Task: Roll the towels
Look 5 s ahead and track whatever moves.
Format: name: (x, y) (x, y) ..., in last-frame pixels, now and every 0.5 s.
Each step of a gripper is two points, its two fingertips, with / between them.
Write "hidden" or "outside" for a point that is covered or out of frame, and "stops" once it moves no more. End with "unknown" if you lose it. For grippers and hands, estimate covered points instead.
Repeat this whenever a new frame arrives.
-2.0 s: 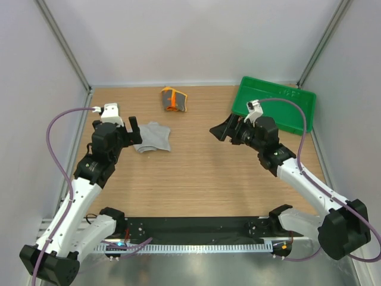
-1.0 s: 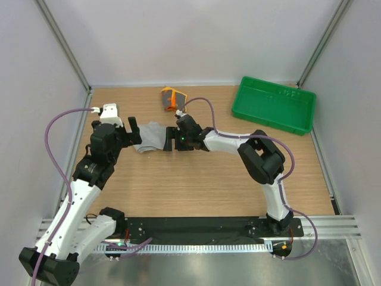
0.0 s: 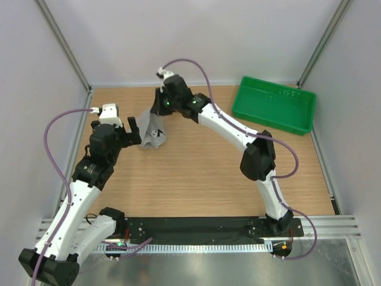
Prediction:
grey panda towel: (152, 129) (186, 88) (214, 109) (231, 126) (230, 128) (229, 129) (231, 137) (223, 157) (193, 172) (192, 185) (191, 177)
robot's left gripper: (115, 130)/(138, 128) (130, 130)/(152, 129) (177, 163)/(196, 172) (187, 170)/(206, 181) (202, 171)/(219, 181) (208, 173)/(214, 177) (201, 172)/(201, 172) (170, 157)/(171, 157) (140, 160)/(140, 160) (145, 167)/(145, 167) (146, 149)/(146, 149)
robot's right gripper: (152, 111)/(152, 111) (184, 48)/(184, 48) (210, 82)/(210, 82) (234, 91)/(235, 91) (235, 96)/(235, 96) (233, 97)/(233, 97) (241, 104)/(241, 104) (250, 129)/(251, 129) (243, 165)/(244, 165) (241, 169)/(241, 169) (231, 151)/(231, 151)

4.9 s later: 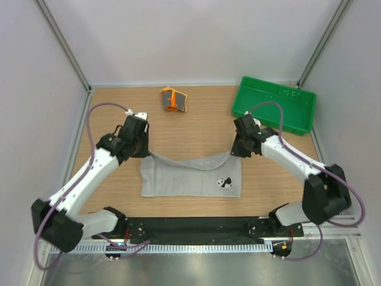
grey panda towel: (191, 177) (191, 174) (192, 172) (189, 171) (188, 170) (191, 171) (193, 172) stops
robot's left gripper: (146, 152)/(146, 152) (128, 133)/(145, 130) (150, 157)/(165, 156) (160, 160)/(174, 158) (140, 160)/(154, 157) (122, 158)/(137, 153) (146, 161)/(161, 158) (144, 176)/(159, 173) stops
robot's right gripper: (233, 154)/(233, 154) (221, 123)/(237, 128) (224, 151)/(227, 152) (219, 162)/(220, 162) (219, 162)/(221, 162) (229, 163)/(232, 165) (227, 156)/(231, 157) (224, 149)/(227, 150) (233, 137)/(235, 138) (238, 132)/(245, 136) (240, 141)/(249, 145)

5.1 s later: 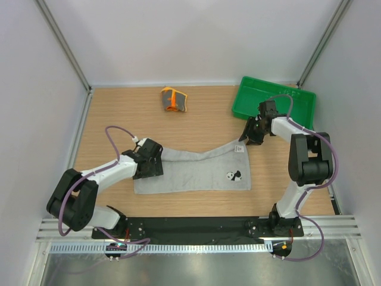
robot's left gripper: (142, 176)/(158, 173) (142, 176)/(158, 173) (142, 176)/(158, 174) (141, 150)/(159, 144) (142, 155)/(158, 149) (140, 150)/(157, 143) (126, 140)/(143, 129) (125, 170)/(140, 158) (129, 193)/(143, 181) (134, 188)/(141, 182) (138, 184)/(138, 183)
robot's right gripper: (240, 140)/(247, 144) (244, 142)/(244, 142) (243, 136)/(252, 142) (233, 145)/(236, 146) (230, 170)/(230, 170) (230, 170)/(231, 170) (228, 135)/(247, 141) (225, 150)/(242, 154) (224, 152)/(240, 155) (227, 155)/(243, 159) (240, 167)/(256, 174)

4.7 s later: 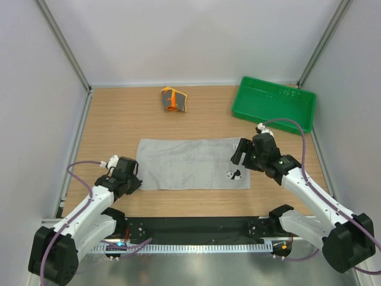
grey panda towel: (192, 164) (192, 164) (192, 164) (192, 164) (191, 161) (190, 158) (190, 157) stops
robot's left gripper: (138, 185)/(139, 184) (138, 183)/(138, 183) (138, 182)/(138, 182) (138, 182)/(138, 182) (135, 174)/(135, 174) (133, 156)/(133, 156) (137, 146)/(137, 146) (138, 157)/(138, 157) stops
robot's right gripper: (232, 159)/(248, 163) (244, 177)/(257, 183) (245, 184)/(255, 189) (247, 185)/(247, 185) (248, 175)/(248, 175) (244, 151)/(244, 151) (242, 138)/(245, 139) (225, 150)/(235, 154) (223, 149)/(233, 152) (224, 150)/(232, 151) (229, 151)/(231, 151)

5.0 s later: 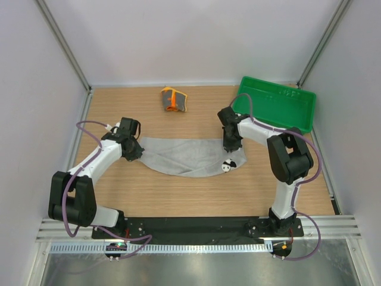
grey panda towel: (193, 156) (195, 155) (196, 155) (194, 151) (193, 149) (193, 148) (193, 148) (193, 148) (193, 148) (193, 148) (190, 151)
robot's left gripper: (139, 157)/(139, 157) (138, 157)/(138, 157) (138, 156)/(138, 156) (134, 152)/(134, 152) (137, 141)/(137, 141) (141, 135)/(141, 135) (134, 133)/(149, 128) (124, 150)/(140, 143) (133, 151)/(147, 144) (141, 147)/(143, 147) (135, 159)/(137, 158)
robot's right gripper: (229, 151)/(231, 151) (234, 150)/(237, 150) (238, 157)/(240, 157) (242, 152)/(242, 152) (247, 144)/(247, 144) (246, 143)/(246, 143) (240, 140)/(257, 143) (238, 141)/(255, 146) (233, 153)/(248, 157) (237, 156)/(251, 161) (237, 156)/(252, 161)

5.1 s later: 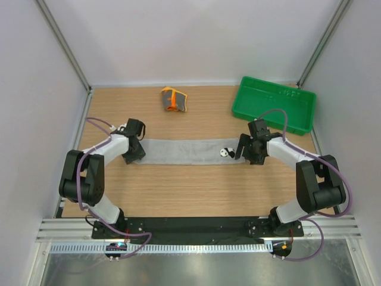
grey panda towel: (189, 152) (189, 152) (190, 152) (195, 153) (187, 153) (181, 152) (177, 152) (175, 153) stops
robot's left gripper: (132, 162)/(139, 158) (124, 154)/(139, 145) (114, 150)/(133, 142) (115, 154)/(134, 149) (114, 154)/(133, 148) (111, 154)/(131, 148) (109, 153)/(129, 147) (108, 154)/(128, 147) (108, 154)/(128, 147) (109, 155)/(129, 148) (141, 163)/(159, 157)
robot's right gripper: (236, 158)/(251, 163) (236, 158)/(246, 162) (244, 161)/(244, 161) (251, 152)/(252, 153) (213, 139)/(214, 139) (182, 136)/(182, 136) (166, 141)/(166, 140) (159, 147)/(159, 147) (144, 158)/(159, 156) (158, 125)/(175, 126) (198, 140)/(213, 142)

